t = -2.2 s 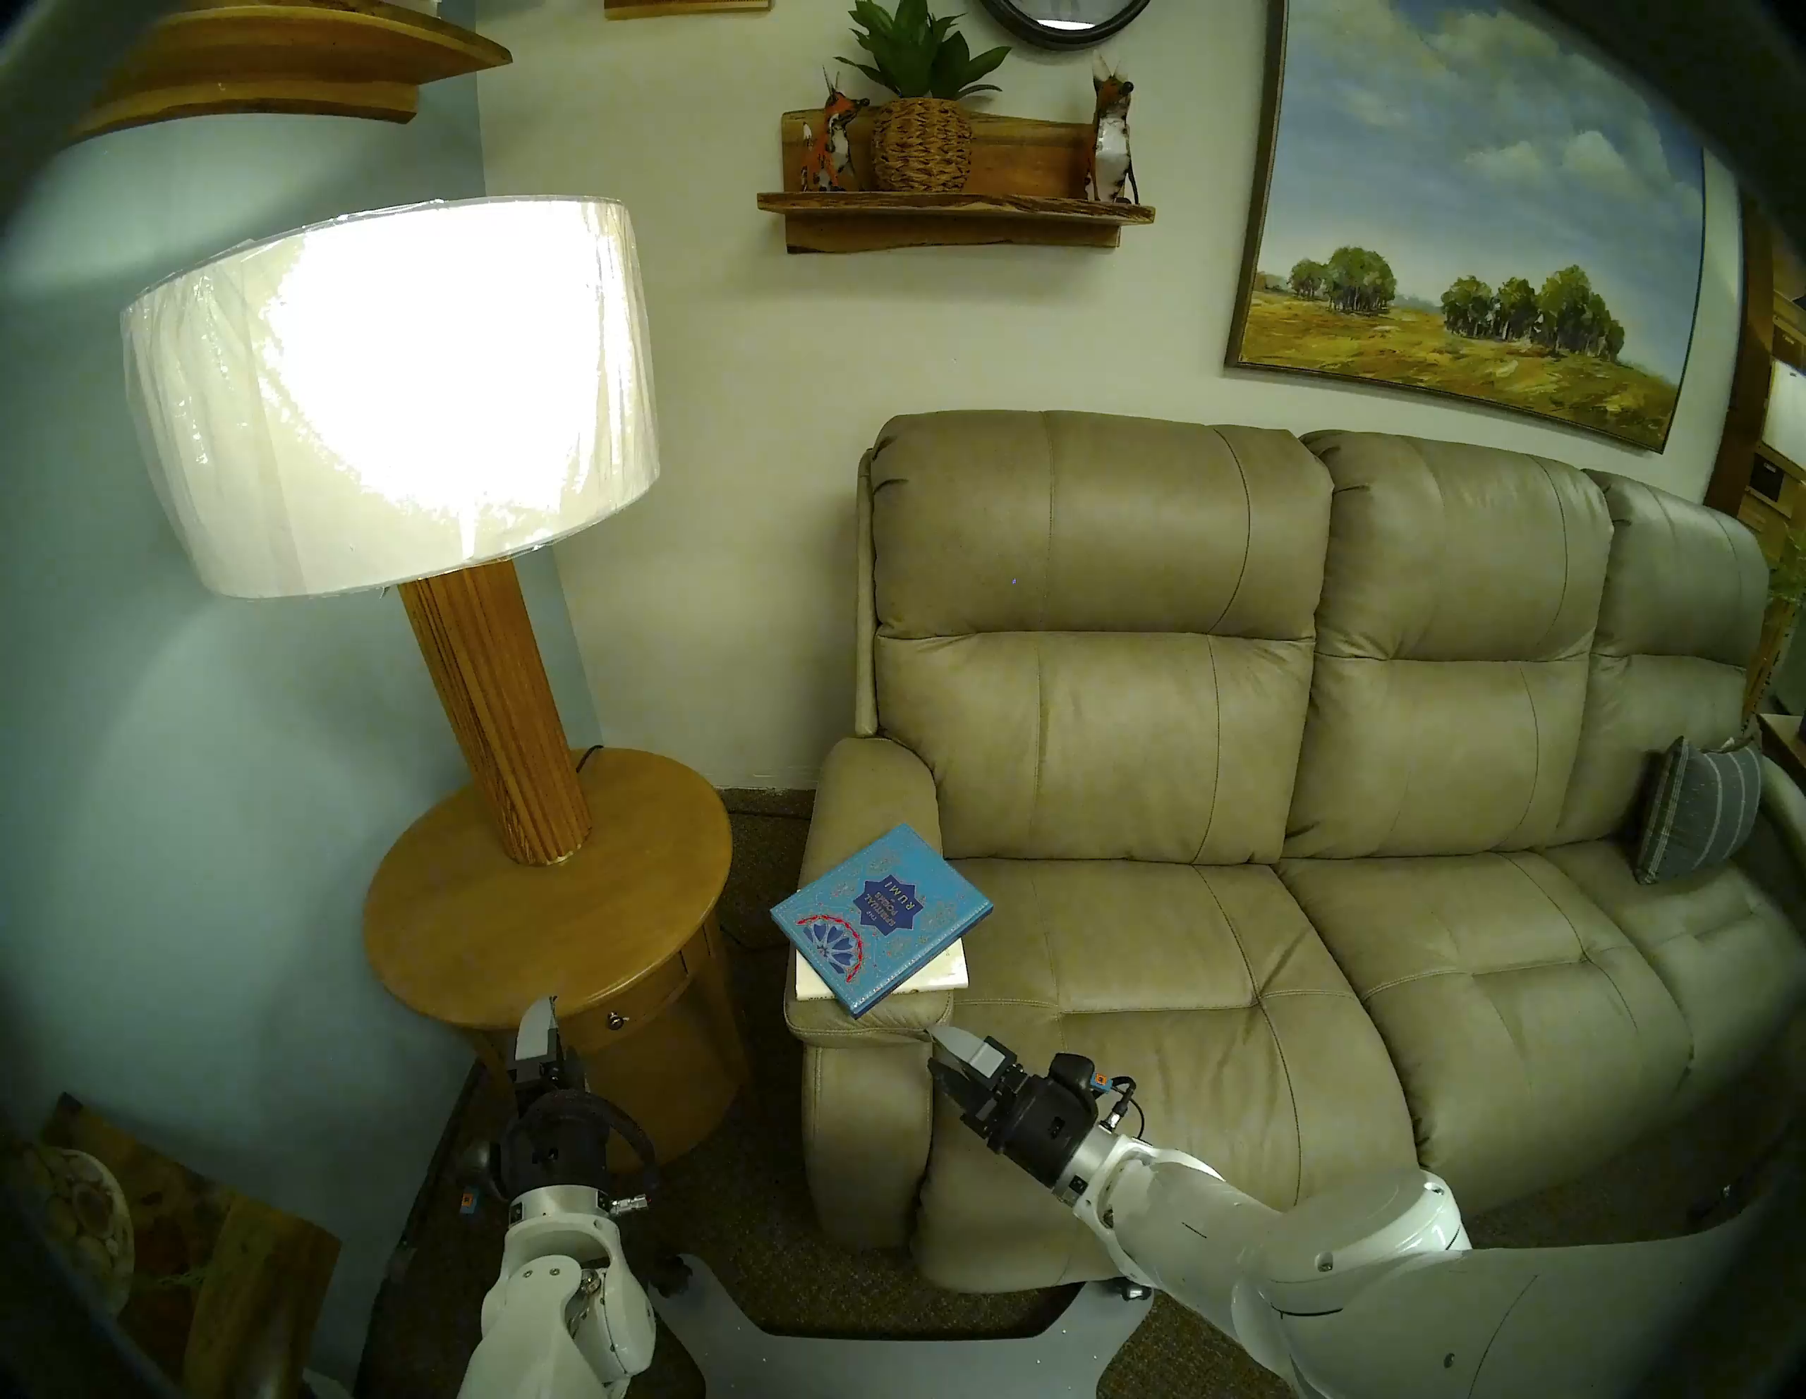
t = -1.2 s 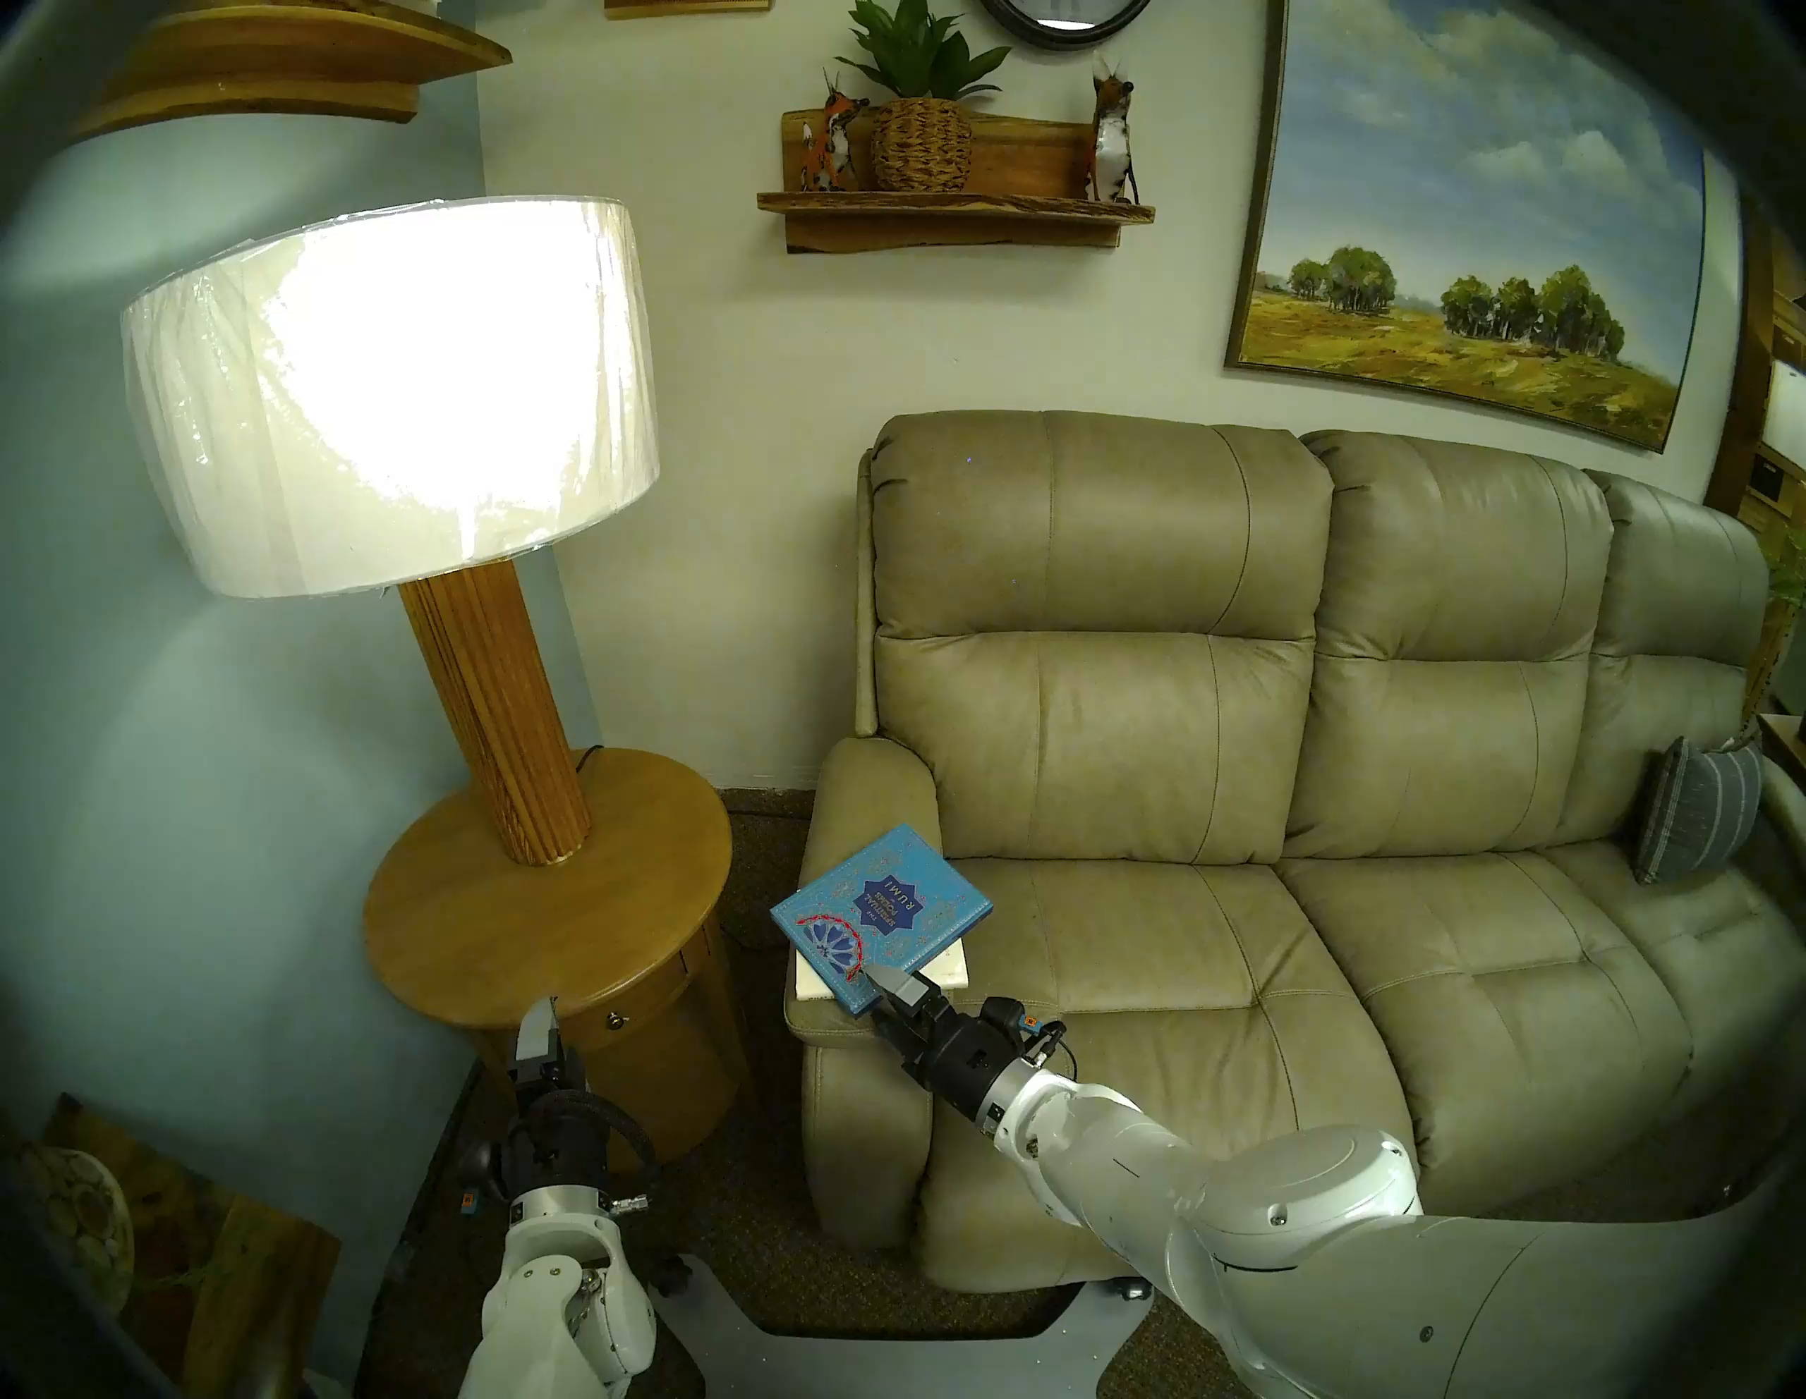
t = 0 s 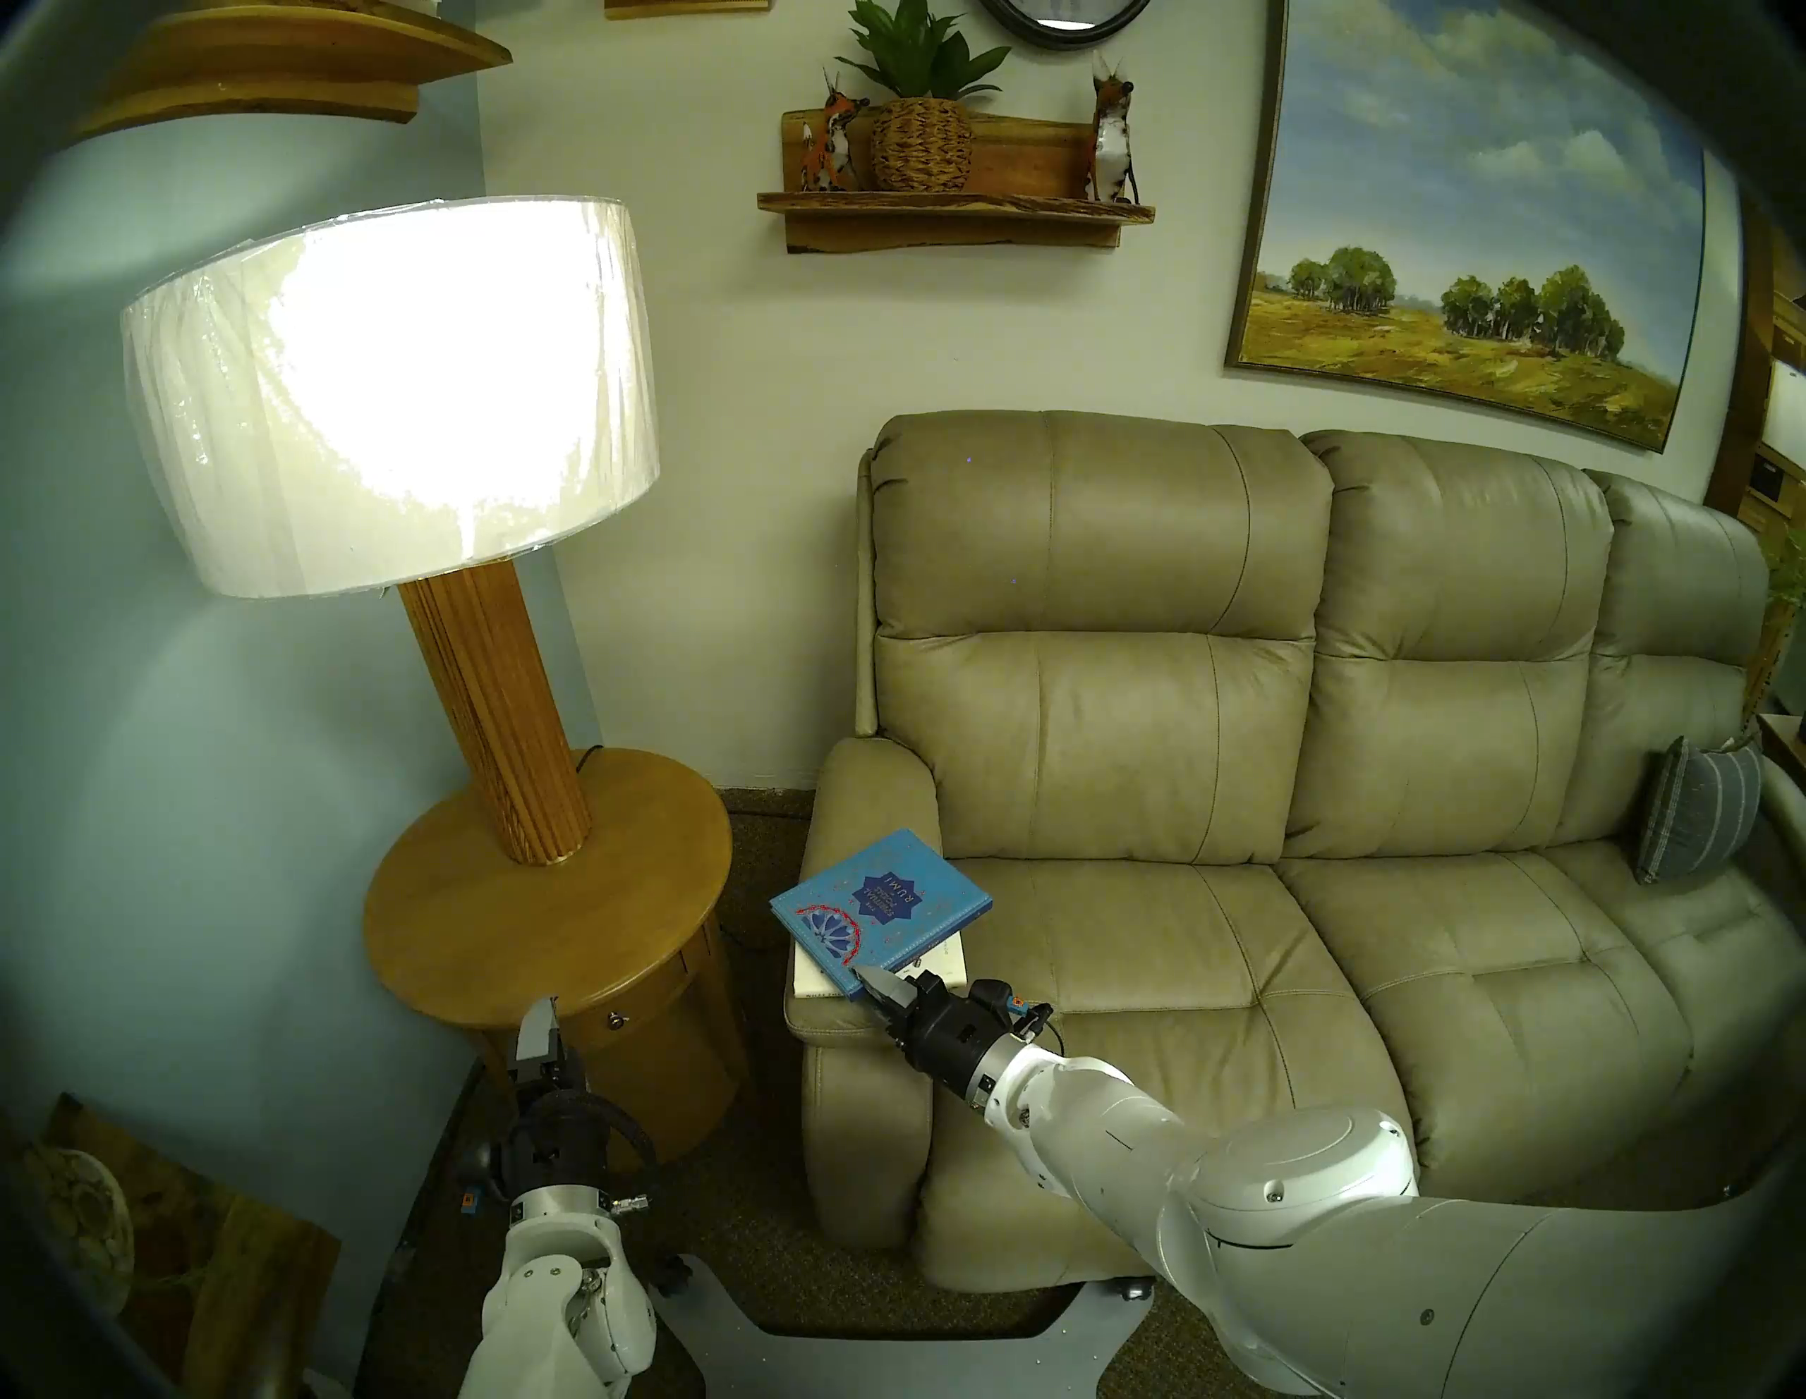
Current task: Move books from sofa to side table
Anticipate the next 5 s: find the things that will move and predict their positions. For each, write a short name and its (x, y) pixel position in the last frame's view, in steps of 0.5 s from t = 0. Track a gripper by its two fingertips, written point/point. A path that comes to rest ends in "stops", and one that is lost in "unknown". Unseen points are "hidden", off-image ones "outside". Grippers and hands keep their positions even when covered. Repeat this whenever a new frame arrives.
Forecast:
blue book: (880, 914) (872, 917) (821, 931) (769, 957) (718, 972) (657, 962) (596, 952) (583, 941) stops
robot's left gripper: (573, 1049)/(546, 999) (573, 1049)/(547, 999) (574, 1055)/(551, 1005) (615, 1060)/(588, 1011) (668, 1014)/(641, 966) (658, 977)/(648, 960) (530, 969)/(520, 953) (482, 985)/(472, 969) (493, 961)/(486, 946) (504, 945)/(485, 912) (527, 998)/(484, 939)
robot's right gripper: (858, 980)/(857, 974) (856, 980)/(855, 976) (823, 996)/(822, 993) (771, 1022)/(770, 1020) (752, 1061)/(751, 1060) (751, 1057)/(750, 1055) (833, 1035)/(832, 1014) (881, 1026)/(883, 1001) stops

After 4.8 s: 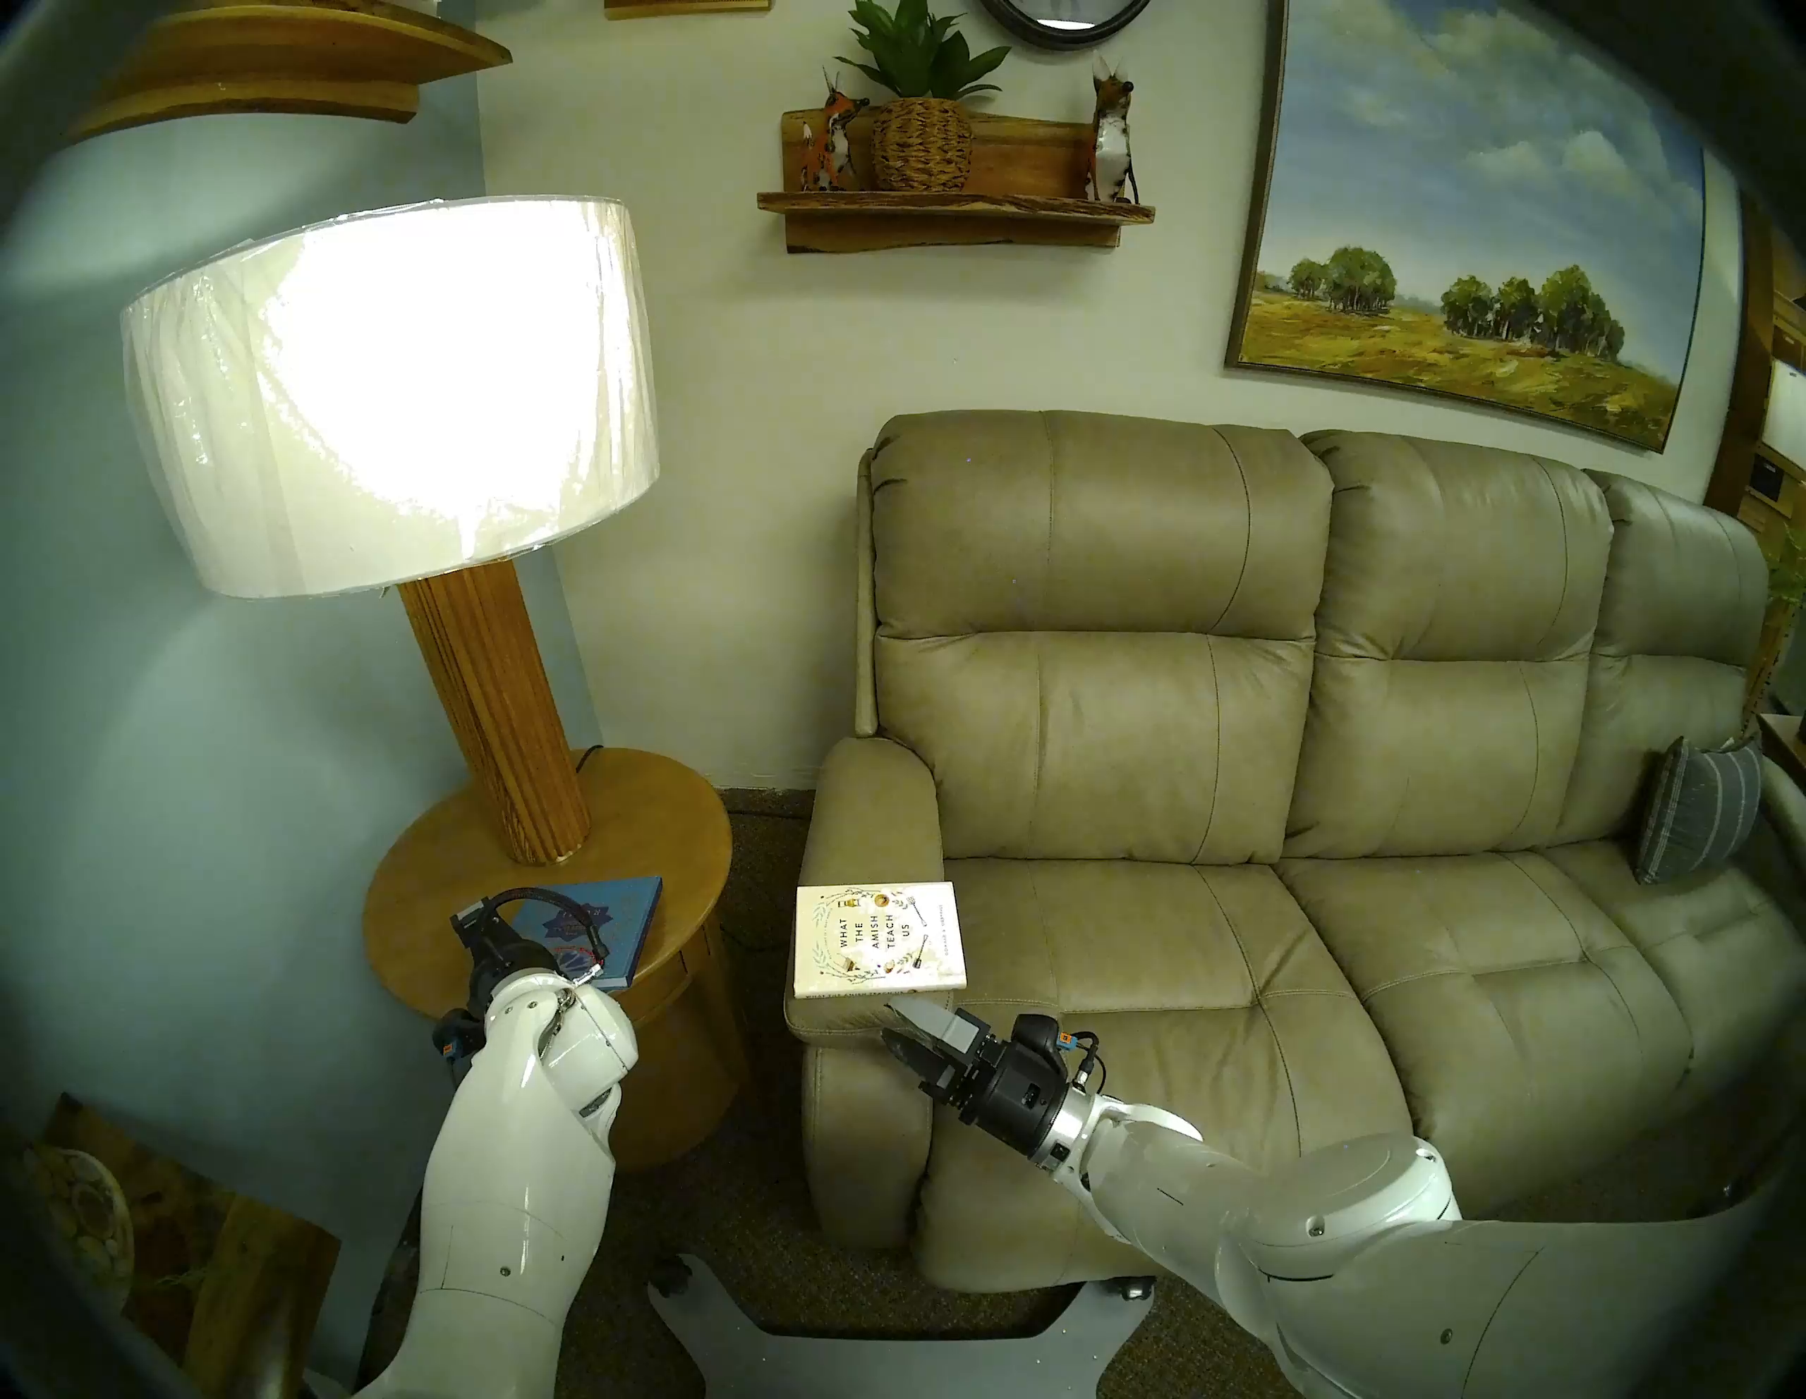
cream illustrated book: (878, 939) (878, 939) (878, 939) (878, 939) (878, 939) (878, 939) (878, 939) (878, 939) (875, 937) (863, 925) (851, 913)
robot's left gripper: (513, 975)/(474, 916) (543, 1022)/(499, 962) (535, 997)/(491, 940) (565, 1000)/(519, 942) (560, 994)/(517, 931) (537, 1009)/(510, 939) (531, 1024)/(513, 955) (535, 1003)/(515, 940) (526, 998)/(502, 942) stops
robot's right gripper: (884, 1033)/(889, 1006) (884, 1037)/(889, 1010) (884, 1039)/(889, 1013) (885, 1041)/(890, 1014) (896, 1041)/(902, 1014) (919, 1018)/(922, 990) (974, 1013)/(968, 982) (964, 1000)/(947, 967) (949, 978)/(926, 940) (947, 968)/(936, 951) (921, 931)/(917, 925)

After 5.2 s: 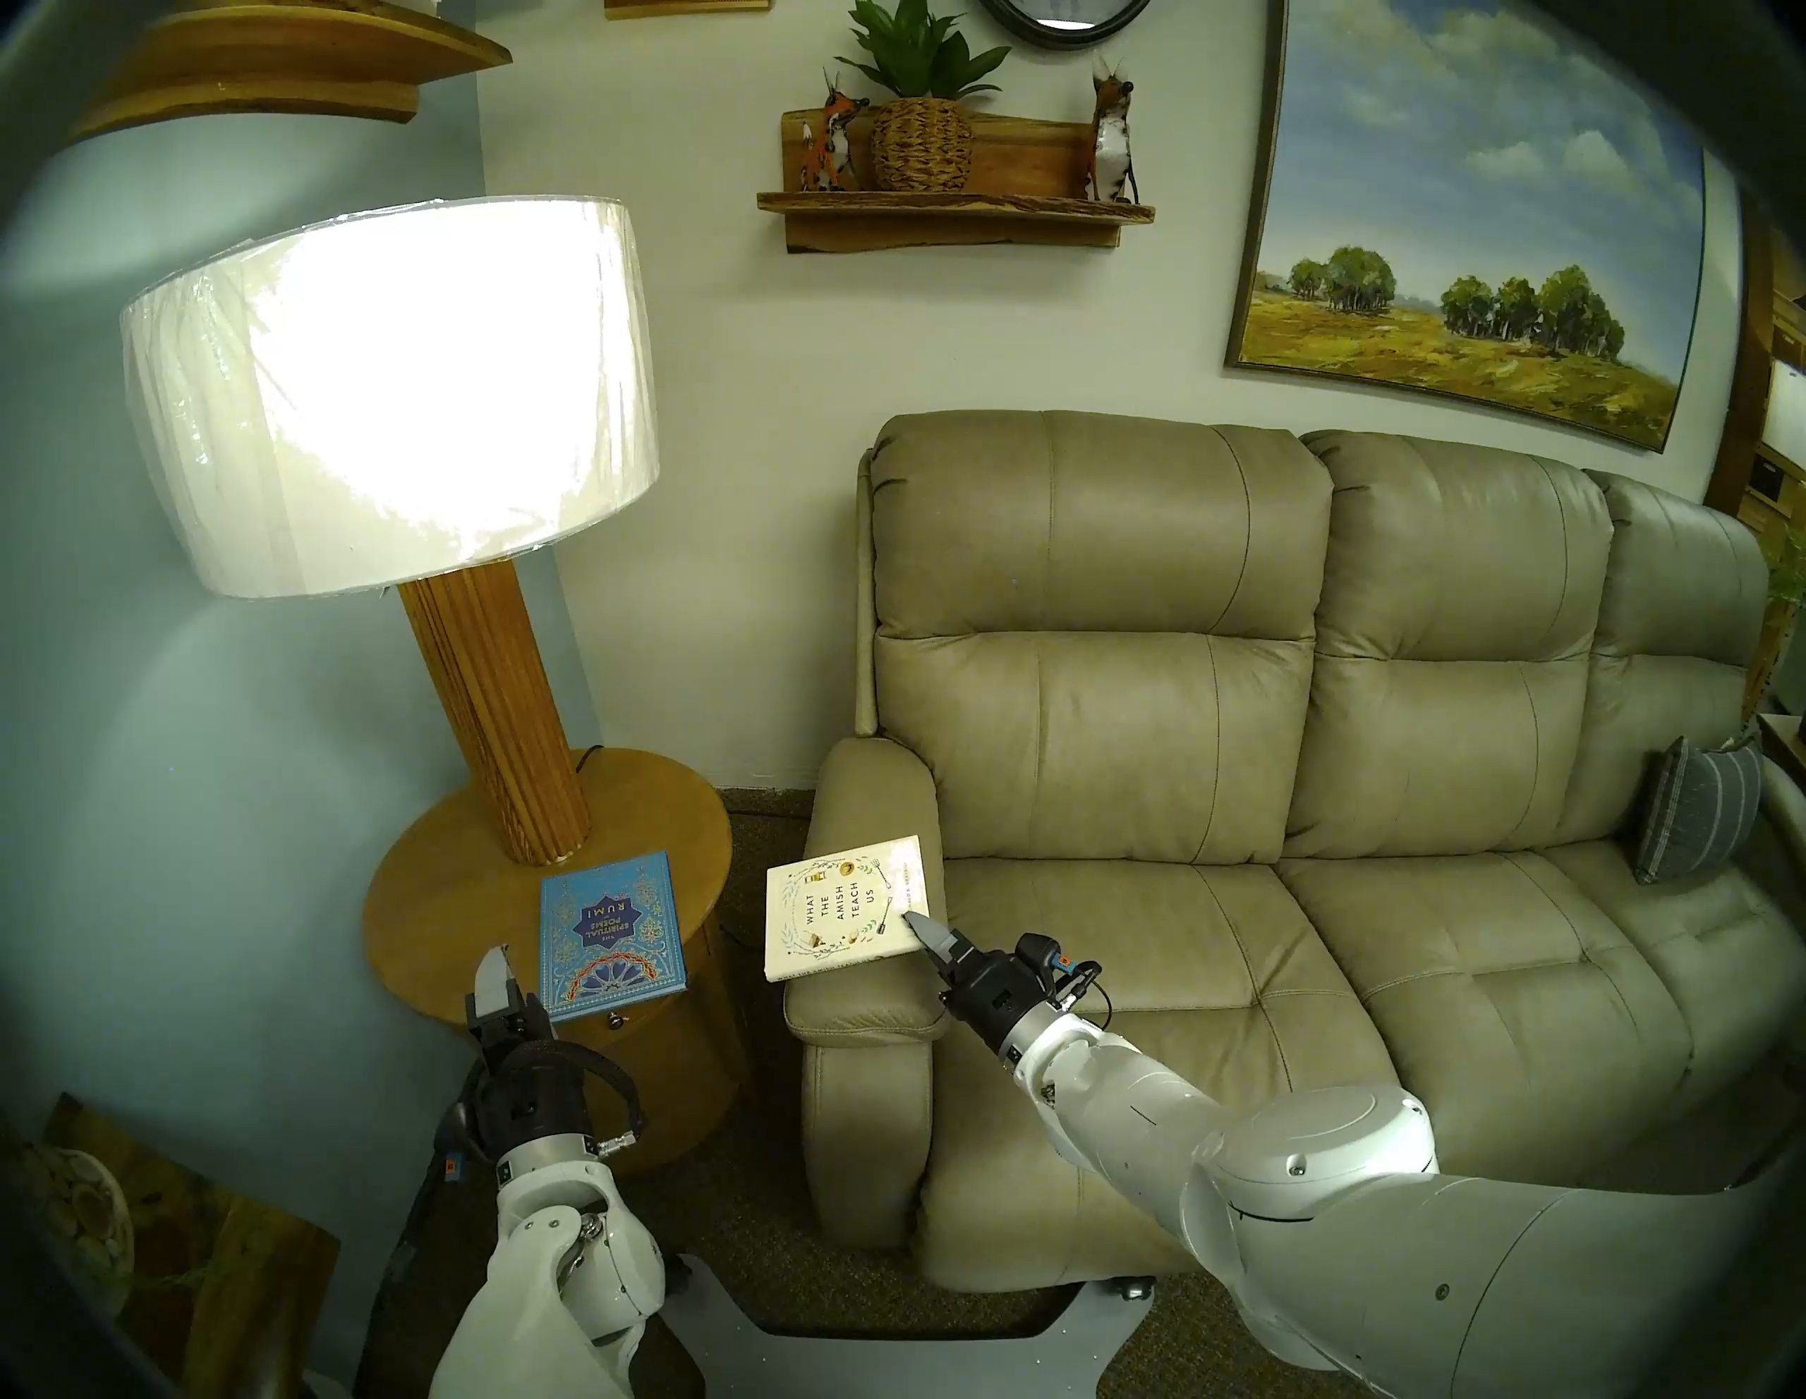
cream illustrated book: (847, 908) (793, 887) (732, 900) (692, 939) (665, 930) (605, 886) (593, 895) (599, 911) stops
robot's left gripper: (531, 996)/(497, 951) (559, 1006)/(521, 964) (617, 1012)/(581, 972) (651, 985)/(621, 944) (610, 943)/(603, 933) (540, 892)/(530, 880) (553, 921)/(543, 908) (563, 963)/(554, 948) (561, 957)/(548, 937) (574, 973)/(528, 915) (559, 976)/(512, 922)
robot's right gripper: (913, 921)/(911, 918) (875, 900)/(875, 896) (804, 915)/(804, 911) (776, 962)/(775, 958) (775, 959)/(775, 955) (856, 979)/(858, 950) (907, 1001)/(913, 973) stops

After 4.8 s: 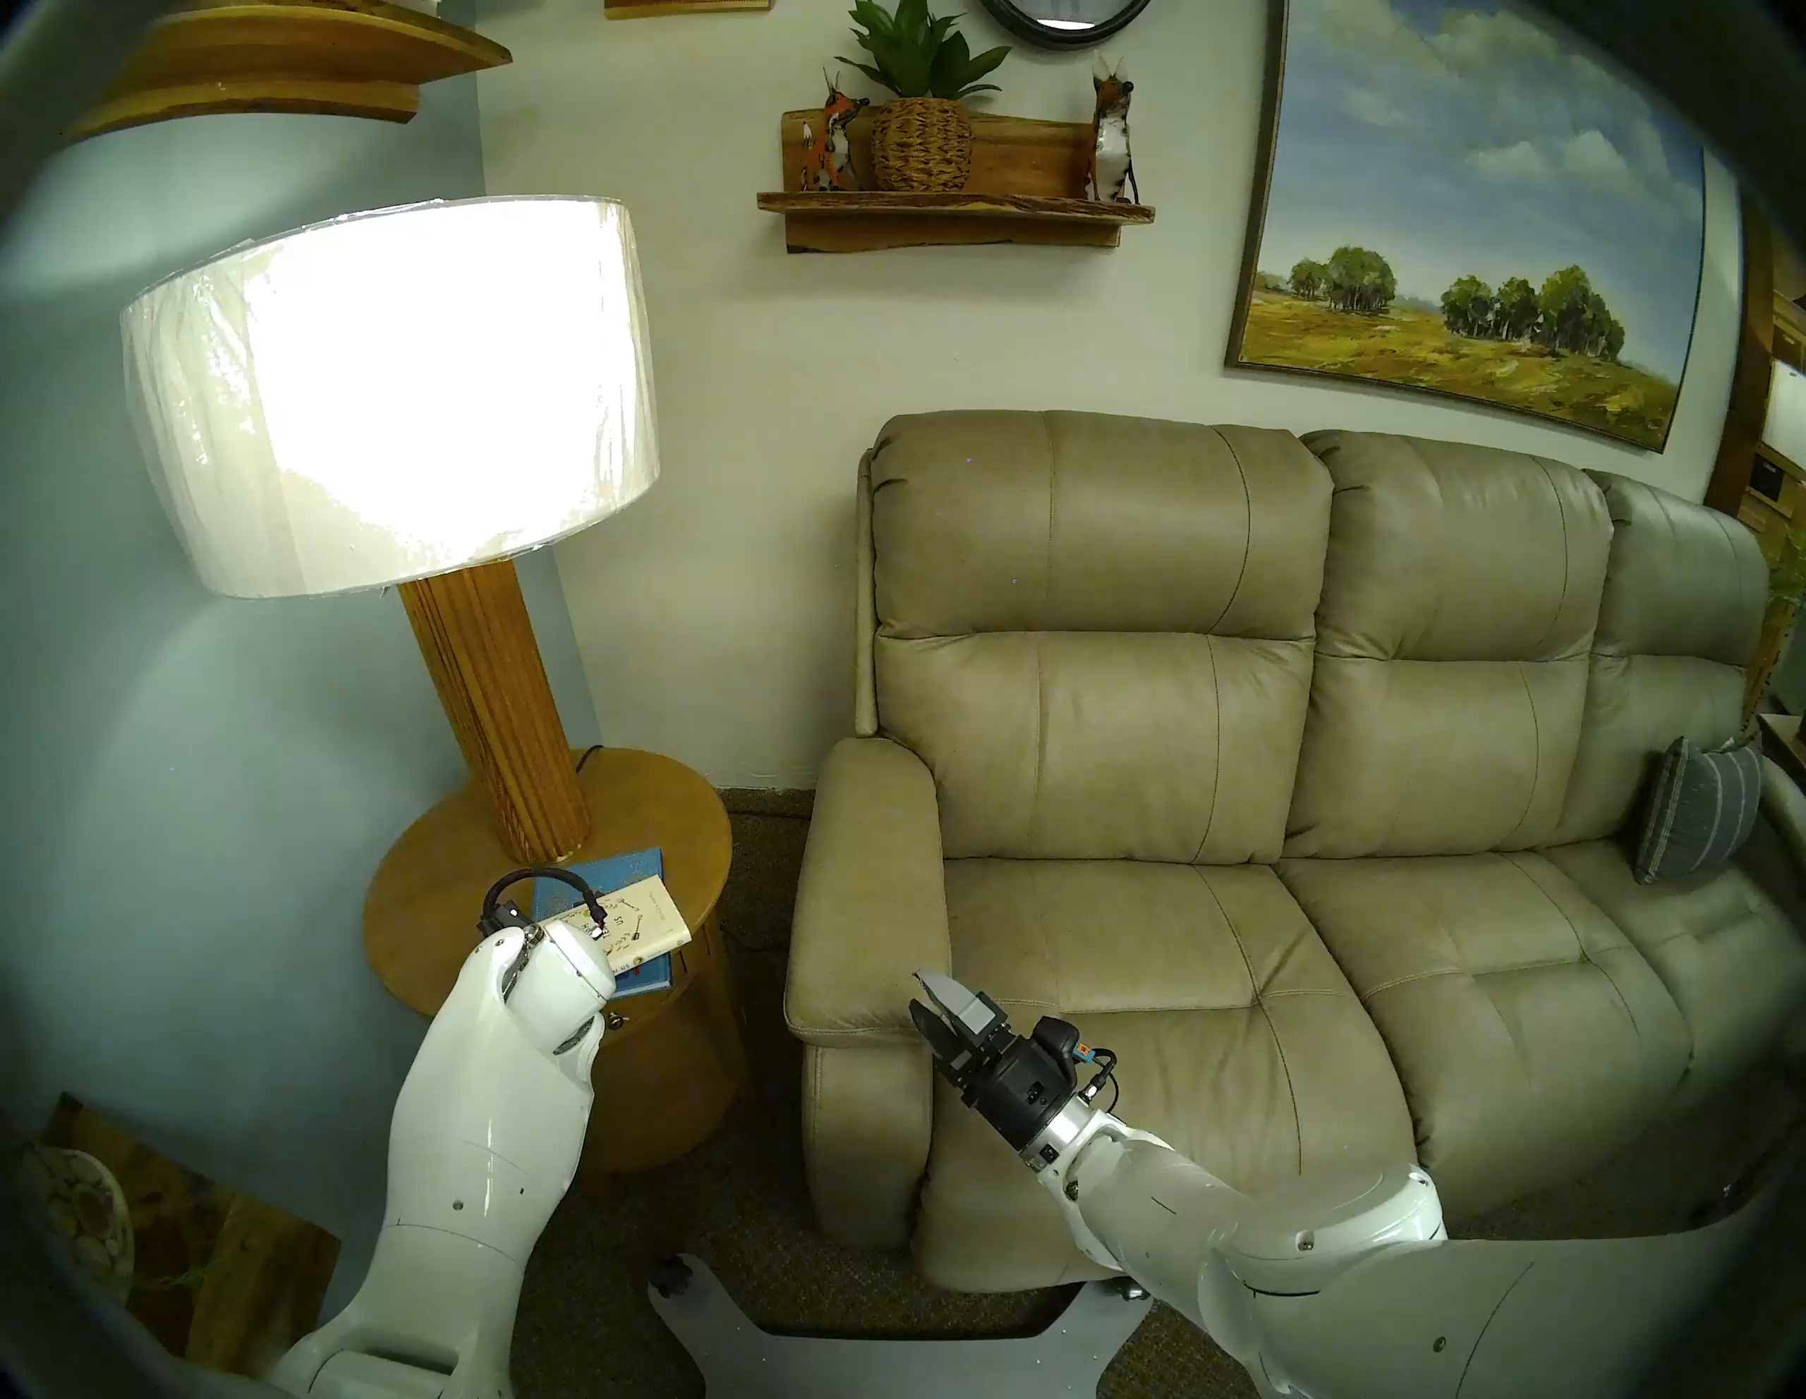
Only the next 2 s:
robot's left gripper: (565, 988)/(518, 933) (572, 950)/(523, 895) (592, 1001)/(539, 945) (598, 962)/(553, 901) (575, 996)/(541, 928)

